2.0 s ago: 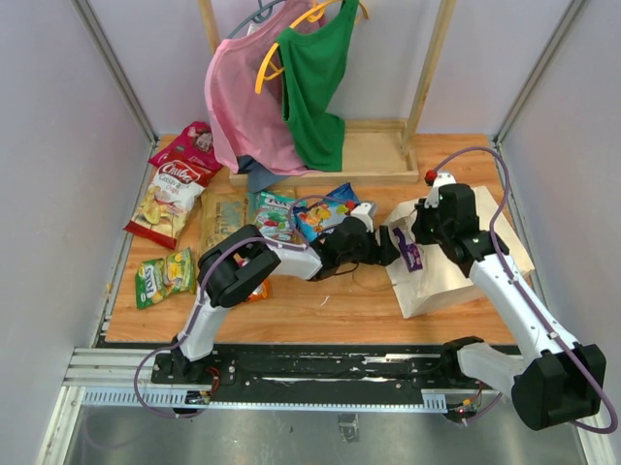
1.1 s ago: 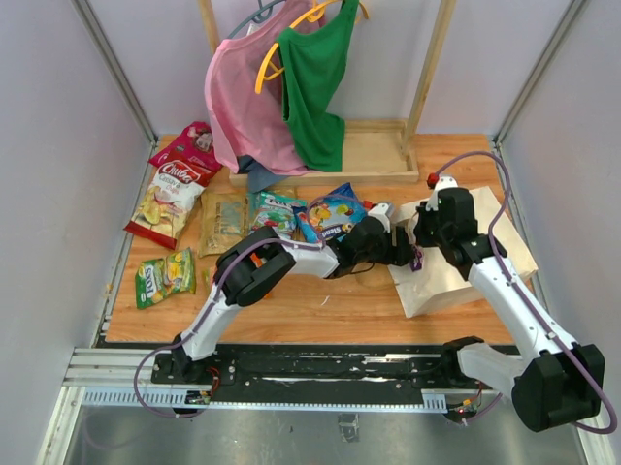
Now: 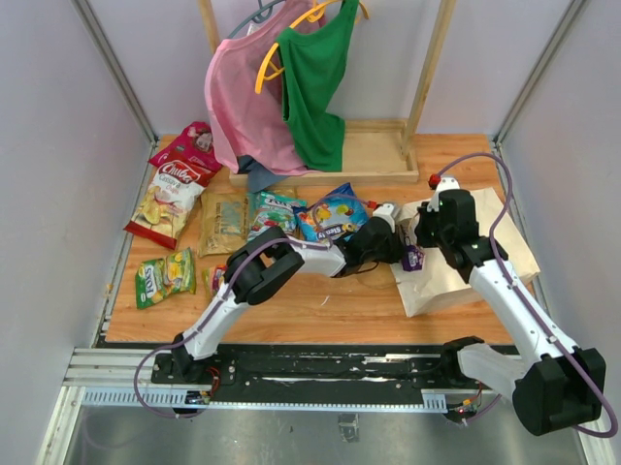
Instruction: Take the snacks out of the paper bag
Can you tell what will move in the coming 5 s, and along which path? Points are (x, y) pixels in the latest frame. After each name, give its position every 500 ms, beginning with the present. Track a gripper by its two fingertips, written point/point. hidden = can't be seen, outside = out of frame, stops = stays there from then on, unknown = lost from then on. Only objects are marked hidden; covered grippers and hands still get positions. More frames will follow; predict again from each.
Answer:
purple candy packet: (413, 251) (385, 265) (348, 273) (263, 250) (280, 270) (282, 272) (286, 274) (298, 274) (313, 275) (291, 269) (281, 270)
robot's left gripper: (406, 252)/(406, 252) (379, 264)/(379, 264) (338, 273)/(338, 273) (261, 245)/(261, 245) (268, 266)/(268, 266) (276, 258)/(276, 258) (261, 270)/(261, 270) (269, 274)/(269, 274) (291, 282)/(291, 282) (282, 266)/(282, 266) (266, 257)/(266, 257)
robot's right gripper: (416, 230)/(418, 230) (418, 229)/(420, 229) (403, 228)/(436, 228) (406, 227)/(441, 229) (409, 228)/(445, 231) (410, 230)/(445, 234) (410, 231)/(446, 234) (410, 231)/(446, 234) (409, 232)/(445, 235) (408, 234)/(443, 236) (405, 235)/(439, 237)

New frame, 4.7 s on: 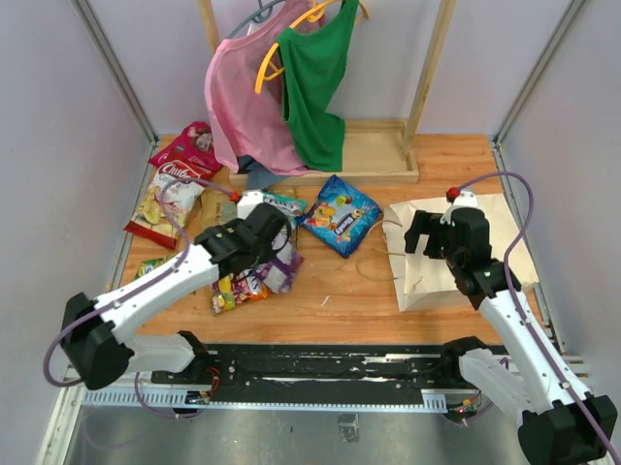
purple candy packet: (278, 265) (283, 272) (287, 278) (302, 283) (313, 282) stops
robot's left gripper: (264, 250)/(264, 250) (285, 263)/(285, 263) (305, 265)/(305, 265) (330, 275)/(330, 275) (324, 276)/(356, 277) (259, 270)/(288, 260) (221, 279)/(241, 265) (226, 280)/(243, 268) (249, 273)/(259, 269) (242, 274)/(272, 269) (244, 236)/(276, 230)

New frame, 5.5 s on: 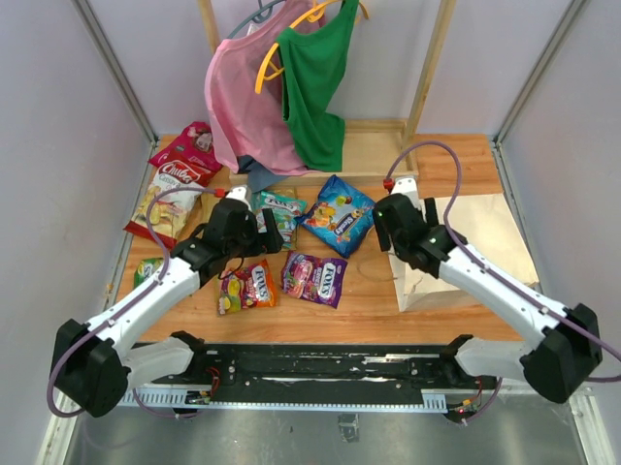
paper bag: (459, 252) (459, 252) (434, 245) (408, 238) (375, 235) (367, 259) (401, 230) (426, 221) (452, 197) (462, 183) (466, 177)
robot's left gripper: (251, 243)/(282, 239) (254, 248)/(284, 245) (256, 246)/(285, 243) (262, 240)/(290, 238) (266, 236)/(293, 233) (273, 236)/(299, 233) (293, 245)/(317, 244) (289, 237)/(315, 236) (283, 238)/(311, 238) (277, 239)/(306, 239) (272, 237)/(303, 237)
robot's right gripper: (392, 233)/(426, 227) (402, 229)/(423, 224) (418, 223)/(419, 223) (407, 206)/(408, 205) (399, 199)/(400, 199) (391, 212)/(392, 211) (435, 190)/(436, 191) (462, 177)/(463, 177) (496, 167)/(497, 168) (508, 151)/(509, 152) (506, 125)/(519, 140)

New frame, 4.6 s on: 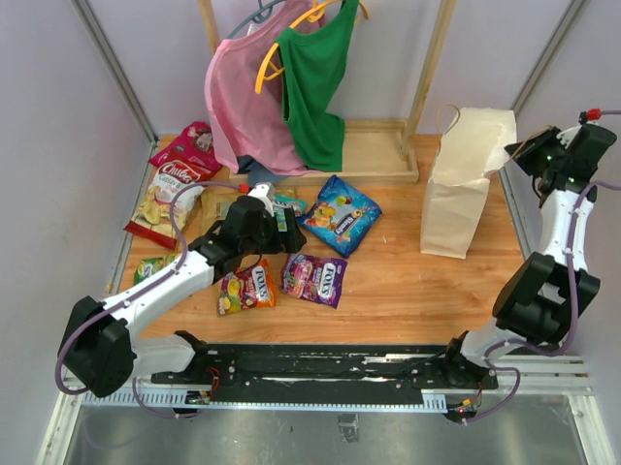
paper bag: (464, 180) (467, 175) (484, 172) (483, 229) (415, 214) stops
robot's right gripper: (507, 147)/(508, 148) (504, 122)/(522, 143) (522, 105)/(554, 124) (488, 115)/(518, 131) (456, 91)/(489, 103) (428, 159)/(465, 163) (355, 225)/(376, 203) (345, 206)/(357, 191) (343, 211)/(353, 197) (349, 205)/(356, 195) (353, 199)/(354, 198)

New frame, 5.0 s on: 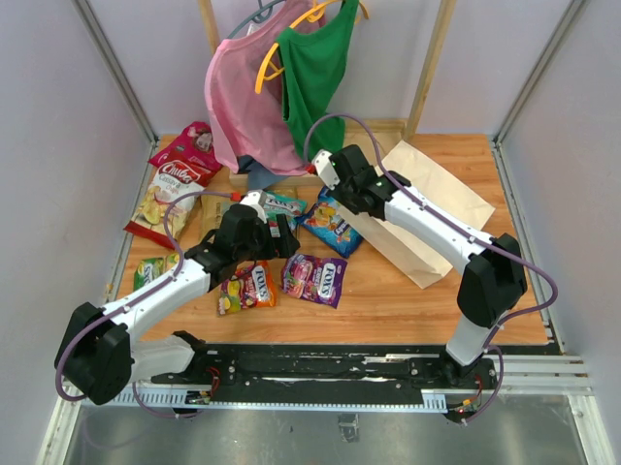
paper bag: (416, 213) (433, 210) (453, 201) (474, 192) (480, 182) (479, 172) (479, 163) stops
robot's left gripper: (269, 244)/(298, 243) (269, 244)/(298, 243) (270, 246)/(299, 244) (270, 248)/(299, 246) (270, 249)/(298, 248) (269, 250)/(298, 249) (268, 250)/(297, 249) (269, 251)/(298, 250) (267, 230)/(295, 229) (259, 176)/(286, 173) (239, 184)/(266, 178)
robot's right gripper: (353, 199)/(354, 198) (374, 182)/(375, 181) (447, 179)/(448, 179) (463, 165)/(464, 165) (462, 127)/(463, 127) (452, 162)/(453, 162) (479, 168)/(485, 169) (481, 157)/(519, 166) (449, 164)/(486, 168) (384, 211)/(419, 207) (386, 215)/(421, 210)

